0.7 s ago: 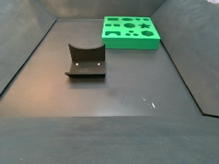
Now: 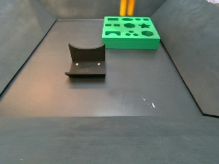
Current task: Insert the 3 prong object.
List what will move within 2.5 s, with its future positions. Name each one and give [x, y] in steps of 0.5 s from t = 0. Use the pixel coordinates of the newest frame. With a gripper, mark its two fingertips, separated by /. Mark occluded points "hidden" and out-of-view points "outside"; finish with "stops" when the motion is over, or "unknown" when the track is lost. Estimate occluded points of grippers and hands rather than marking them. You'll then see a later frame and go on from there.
orange three-prong object: [128, 0] [132, 11] [134, 19] [134, 19] [134, 22] [134, 26]
robot gripper: outside [125, 8]/[142, 12] [127, 15]/[144, 20] [127, 16]/[144, 21] [127, 19]/[143, 25] [127, 24]/[143, 29]

